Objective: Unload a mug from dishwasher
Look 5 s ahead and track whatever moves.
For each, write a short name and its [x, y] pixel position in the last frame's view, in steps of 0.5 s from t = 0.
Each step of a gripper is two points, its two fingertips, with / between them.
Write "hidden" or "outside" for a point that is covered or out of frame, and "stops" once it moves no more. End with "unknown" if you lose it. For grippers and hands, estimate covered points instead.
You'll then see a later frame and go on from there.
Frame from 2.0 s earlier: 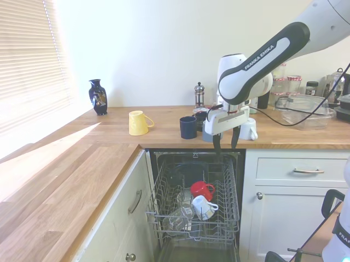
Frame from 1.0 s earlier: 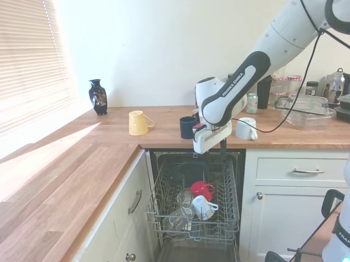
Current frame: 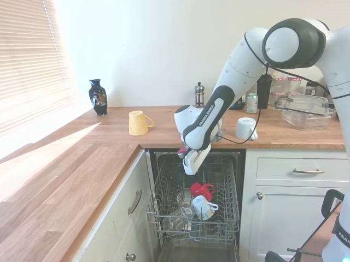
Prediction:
red mug: [202, 191] [202, 191] [202, 191] [202, 191] [202, 191] [202, 191] [202, 191] [201, 191] [200, 190] [198, 189] [196, 186]
gripper: [208, 173]/[202, 184] [210, 177]/[206, 189] [209, 182]/[205, 194] [212, 185]/[209, 198] [212, 186]/[209, 199] [213, 186]/[210, 199] [211, 188]/[209, 199] [211, 190]/[210, 197] [210, 193]/[210, 194] [208, 192]/[208, 193] [205, 185]/[205, 186]

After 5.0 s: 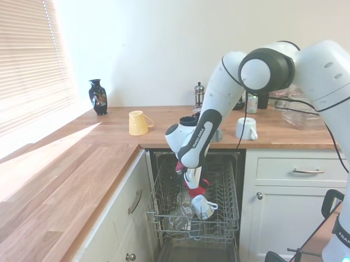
red mug: [196, 186] [185, 184] [180, 172] [184, 152] [198, 141] [218, 137] [226, 136] [234, 139] [235, 134] [234, 133] [231, 132]
gripper: [205, 185]/[205, 186] [194, 182]/[193, 183] [190, 171]/[190, 172] [192, 155]/[192, 156] [206, 145]/[206, 146] [226, 143]/[225, 144] [234, 143]/[233, 144] [241, 146]/[240, 146] [243, 141]/[242, 141] [241, 138]/[241, 139] [237, 135]/[236, 136]

